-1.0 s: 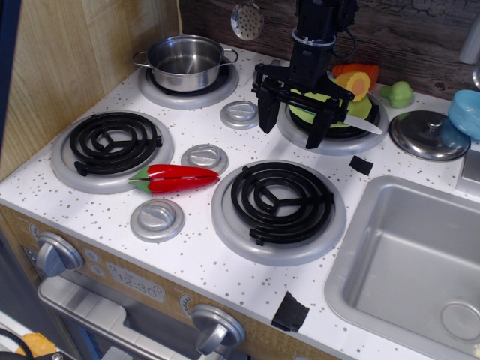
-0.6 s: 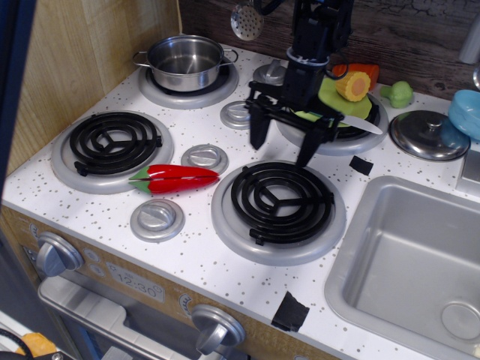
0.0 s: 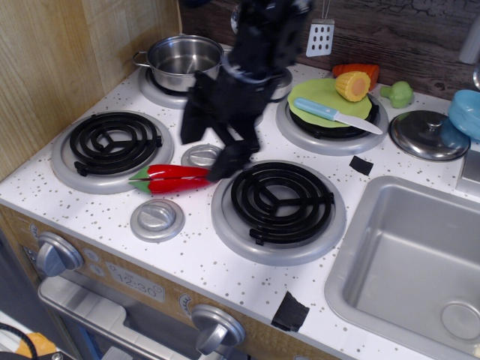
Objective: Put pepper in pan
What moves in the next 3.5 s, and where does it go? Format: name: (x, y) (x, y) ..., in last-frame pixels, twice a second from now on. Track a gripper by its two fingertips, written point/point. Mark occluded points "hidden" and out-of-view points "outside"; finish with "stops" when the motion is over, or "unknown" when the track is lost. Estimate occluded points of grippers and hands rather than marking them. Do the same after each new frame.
red chili pepper: (174, 178) (174, 178) (174, 178) (187, 166) (182, 135) (160, 65) (160, 51) (182, 62)
black robot gripper: (187, 142)/(213, 179) (151, 153)/(170, 189) (140, 164)/(159, 199) (155, 173)/(168, 193) (152, 145)/(177, 157) (131, 66)/(151, 86) (133, 45)/(147, 67) (138, 34)/(153, 67)

